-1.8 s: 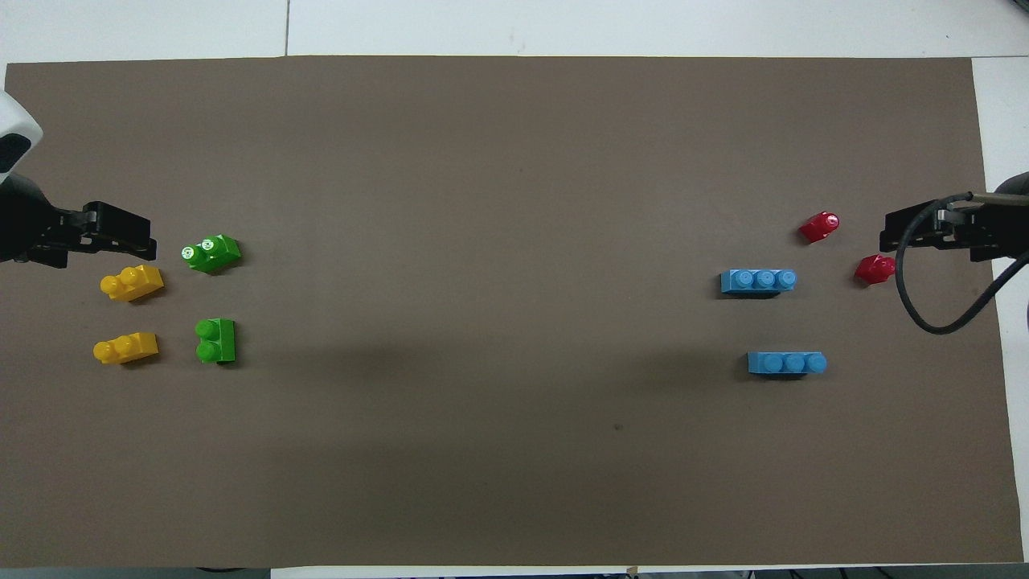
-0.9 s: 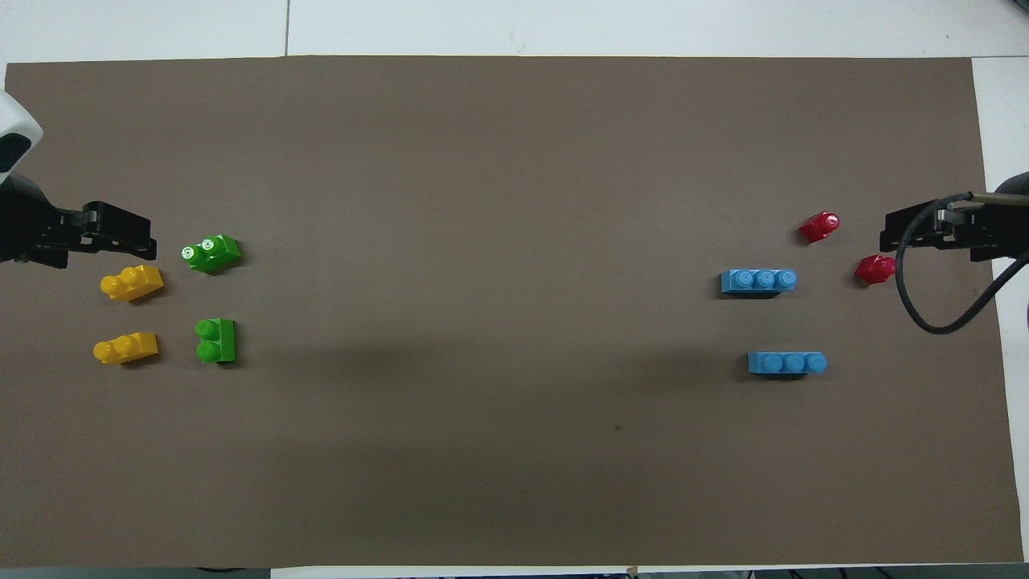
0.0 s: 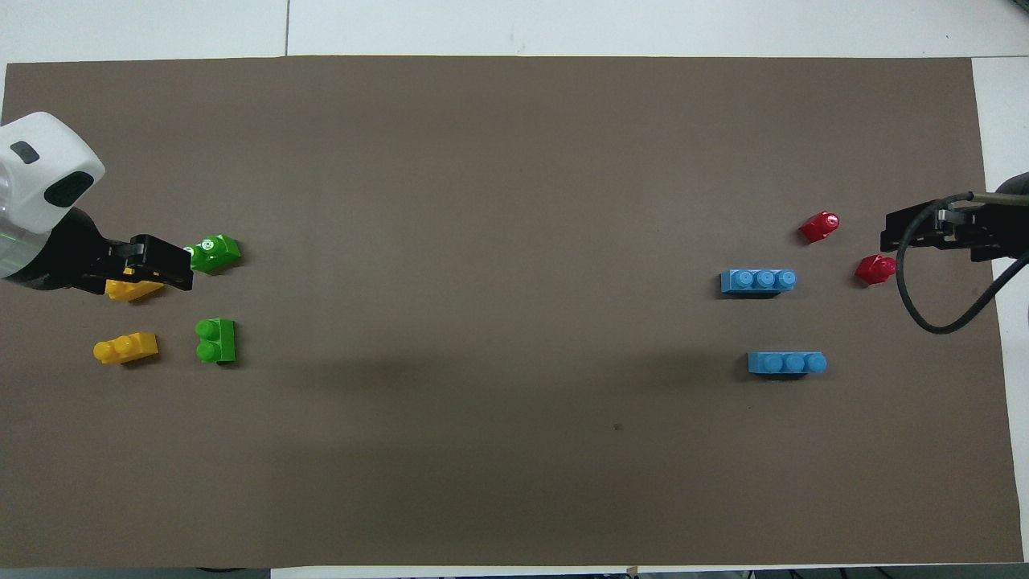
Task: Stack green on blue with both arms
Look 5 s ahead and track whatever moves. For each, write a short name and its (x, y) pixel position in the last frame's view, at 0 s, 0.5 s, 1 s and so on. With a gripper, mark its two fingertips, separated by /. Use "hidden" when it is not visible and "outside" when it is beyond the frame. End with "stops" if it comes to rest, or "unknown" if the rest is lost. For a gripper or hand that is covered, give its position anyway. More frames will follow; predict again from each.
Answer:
green brick: (215, 339) (215, 339) (215, 339) (215, 339) (215, 339) (215, 339) (215, 339) (215, 338) (201, 322) (223, 306) (267, 296)
robot's left gripper: (182, 279)/(100, 284) (201, 298)/(125, 303) (194, 314)/(125, 325) (214, 326)/(149, 335) (228, 321)/(167, 328) (231, 325)/(173, 331) (236, 334)/(185, 339) (225, 335)/(204, 338) (207, 313)/(184, 317) (234, 290)/(211, 301) (270, 278)/(249, 294)
robot's right gripper: (974, 249)/(888, 241) (993, 247)/(907, 232) (936, 273)/(877, 216) (868, 287)/(837, 223) (839, 278)/(821, 215) (819, 281)/(805, 221) (798, 289)/(784, 231) (791, 291)/(781, 233) (788, 301)/(777, 244) stops

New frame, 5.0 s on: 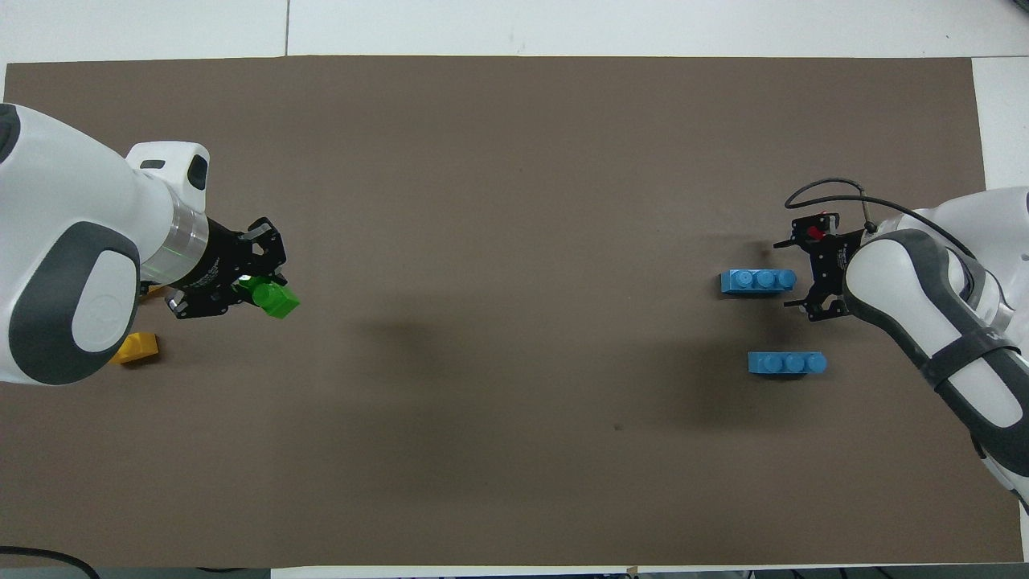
green brick: (272, 296) (289, 286) (297, 281) (301, 276) (314, 266) (334, 258) (379, 271) (422, 280) (458, 277) (483, 277) (497, 285)
long blue brick: (757, 281) (757, 281) (757, 281) (748, 273) (667, 251) (535, 265) (504, 288) (507, 295) stops
robot's left gripper: (275, 278)/(254, 295) (297, 271)/(281, 292) (298, 264)/(283, 286) (303, 259)/(290, 282) (313, 252)/(304, 276) (325, 243)/(325, 268) (372, 260)/(377, 283) (420, 278)/(428, 299) (453, 257)/(463, 277) (472, 265)/(480, 286) (487, 275)/(494, 295)
robot's right gripper: (788, 301)/(777, 247) (781, 300)/(772, 249) (777, 295)/(770, 256) (764, 282)/(761, 262) (688, 247)/(685, 225) (547, 274)/(545, 251) (516, 298)/(515, 277) (526, 308)/(526, 287) stops

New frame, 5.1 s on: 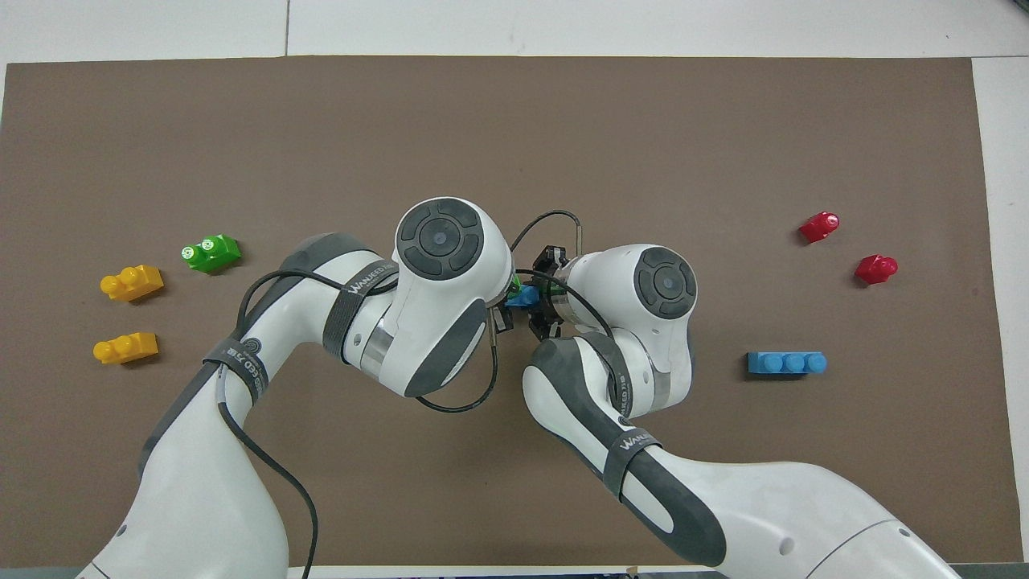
robot's left gripper: (489, 276)/(496, 296) (490, 277)/(496, 298) (492, 278)/(494, 299) (493, 280)/(495, 301) (492, 280)/(494, 301) (480, 273)/(482, 325) (474, 264)/(477, 320) (416, 229)/(421, 291) (351, 235)/(333, 301) (231, 256)/(178, 314) (198, 295)/(125, 327)
robot's right gripper: (526, 306)/(528, 286) (527, 306)/(528, 285) (527, 306)/(528, 285) (526, 306)/(527, 286) (526, 306)/(527, 286) (526, 305)/(528, 285) (532, 307)/(535, 278) (537, 313)/(542, 262) (571, 288)/(579, 230) (637, 253)/(635, 188) (756, 219)/(720, 160)

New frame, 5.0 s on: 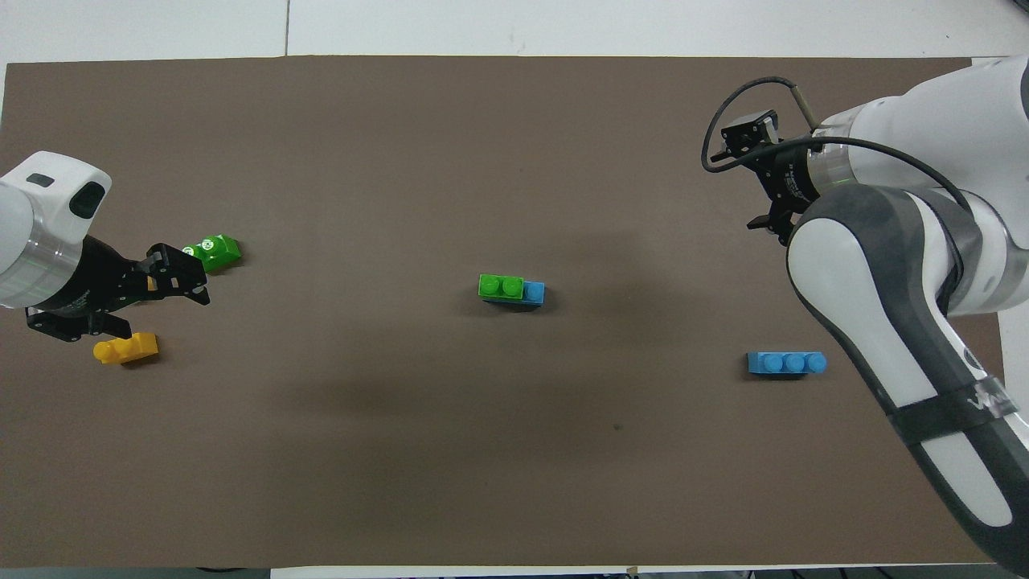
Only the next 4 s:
robot's left gripper: (198, 295)/(125, 327) (197, 292)/(122, 320) (174, 284)/(94, 295) (163, 253)/(79, 258) (170, 247)/(88, 251) (181, 245)/(98, 248) (170, 236)/(86, 239) (177, 251)/(94, 254) (173, 265)/(89, 268)
robot's right gripper: (751, 219)/(718, 158) (870, 234)/(800, 204) (959, 265)/(878, 245) (986, 281)/(900, 263) (1006, 282)/(917, 263) stops

